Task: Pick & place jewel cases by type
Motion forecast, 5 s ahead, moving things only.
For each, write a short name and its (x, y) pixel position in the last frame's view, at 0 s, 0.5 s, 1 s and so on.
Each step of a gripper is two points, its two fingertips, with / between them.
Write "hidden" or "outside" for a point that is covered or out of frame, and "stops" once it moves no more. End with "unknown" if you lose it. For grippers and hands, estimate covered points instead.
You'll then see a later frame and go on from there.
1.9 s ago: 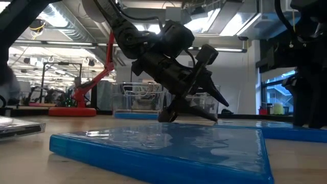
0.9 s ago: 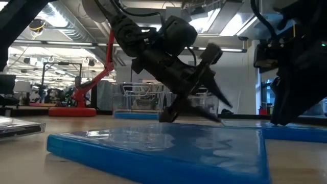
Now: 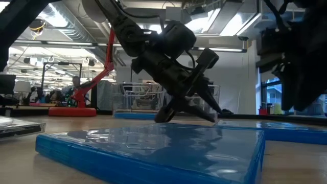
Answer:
blue Blu-ray case: (275, 130) (275, 130) (263, 125) (227, 109) (224, 107) (219, 106) (194, 22) (159, 45) (139, 82) (135, 87) (137, 94)
blue Blu-ray case: (165, 151) (164, 151) (157, 152) (149, 153) stops
robot's left gripper: (215, 121)/(221, 114) (215, 124)/(221, 119) (210, 129)/(222, 116) (230, 108)/(243, 85) (229, 108)/(240, 90) (231, 99)/(232, 98) (215, 23)/(216, 21) (168, 37)/(168, 36) (148, 76)/(149, 75) (144, 82)/(144, 81) (144, 90)/(146, 89)
robot's right gripper: (297, 112)/(286, 111) (317, 138)/(301, 132) (304, 136)/(289, 131) (275, 140)/(265, 135) (277, 143)/(268, 137) (278, 139)/(268, 134) (281, 121)/(273, 119) (243, 110)/(247, 111) (218, 100)/(225, 102) (213, 100)/(221, 102) (208, 97)/(216, 99)

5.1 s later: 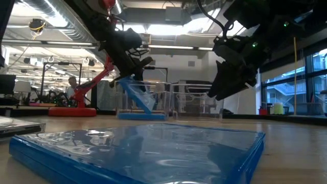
blue Blu-ray case: (137, 95) (142, 95) (148, 96) (143, 112) stops
robot's left gripper: (144, 92)/(146, 91) (144, 89)/(151, 85) (157, 65)/(162, 59) (158, 38)/(161, 30) (133, 20)/(130, 7) (82, 57)/(44, 37) (101, 67)/(78, 48) (123, 57)/(128, 14) (150, 15)/outside (117, 87)/(127, 59) (114, 126)/(128, 103)
robot's right gripper: (208, 97)/(216, 99) (209, 97)/(216, 99) (209, 97)/(216, 99) (209, 97)/(216, 100) (210, 98)/(216, 101) (210, 92)/(218, 103) (211, 86)/(222, 101) (233, 1)/(230, 31) (303, 5)/(279, 44) outside/(292, 129) (299, 152)/(277, 141)

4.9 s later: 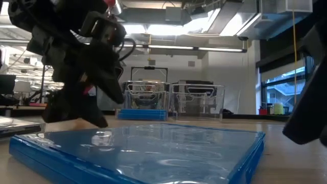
blue Blu-ray case: (148, 153) (148, 153) (125, 139) (122, 127) (129, 120) (138, 111) (146, 90) (155, 69) (155, 61) (141, 78) (136, 85)
robot's left gripper: (107, 125)/(121, 103) (117, 150)/(134, 129) (120, 143)/(137, 117) (142, 124)/(155, 95) (151, 112)/(156, 101) (172, 80)/(173, 78) (192, 12)/(192, 10) (171, 41)/(171, 40) (156, 55)/(156, 54) (142, 74)/(142, 73) (140, 78)/(141, 77)
robot's right gripper: (314, 153)/(284, 140) (273, 156)/(265, 143) (210, 141)/(222, 133) (194, 140)/(212, 134) (196, 141)/(213, 135) (225, 66)/(231, 71) (259, 55)/(258, 49) (252, 66)/(250, 56) (254, 80)/(254, 72) (232, 87)/(236, 81) (209, 84)/(215, 80)

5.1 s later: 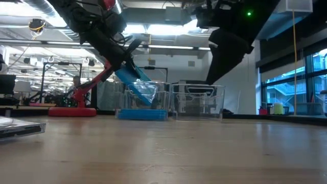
blue Blu-ray case: (136, 85) (138, 89) (145, 100) (143, 104) (142, 107) stops
clear CD jewel case with dark insert: (13, 128) (13, 128) (13, 128) (13, 128) (13, 128) (13, 128) (13, 128) (13, 128) (13, 128) (16, 126) (18, 123)
robot's left gripper: (140, 78)/(141, 77) (138, 80)/(143, 75) (138, 73)/(142, 67) (139, 40)/(141, 32) (120, 12)/outside (23, 36)/(33, 25) outside outside outside outside outside
robot's right gripper: (207, 84)/(213, 80) (206, 86)/(210, 82) (206, 86)/(211, 82) (206, 86)/(211, 82) (192, 79)/(199, 79) (164, 56)/(174, 65) (114, 7)/(126, 38) outside/(82, 29) outside/(11, 101) outside outside/(25, 149)

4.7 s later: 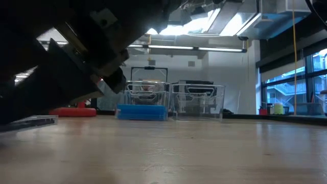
clear CD jewel case with dark insert: (18, 124) (18, 122) (18, 122) (9, 117) (4, 83) (6, 60) (10, 48) (10, 55) (7, 33) (31, 17) (88, 26)
robot's right gripper: outside outside/(24, 163) outside/(6, 158) outside outside outside outside outside outside outside (137, 28)/(138, 28)

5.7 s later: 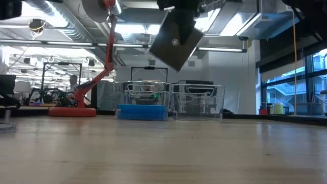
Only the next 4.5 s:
clear CD jewel case with dark insert: (176, 41) (189, 70) (195, 92) (195, 102) (195, 106) (196, 110) (197, 114) (198, 118) stops
robot's left gripper: outside (76, 11)/outside (85, 22)/(91, 10) (86, 25)/(92, 14) (86, 25)/(92, 14) (86, 25)/(92, 14) (86, 25)/(92, 14) (73, 31)/(79, 18) (69, 33)/(75, 20) (70, 49)/(80, 30)
robot's right gripper: (182, 44)/(182, 44) (199, 69)/(199, 69) (199, 92)/(199, 92) (200, 96)/(200, 94) (204, 98)/(203, 95) (205, 103)/(204, 101) (204, 99)/(203, 98) (160, 44)/(162, 45) (120, 13)/(122, 19) (106, 42)/(110, 50)

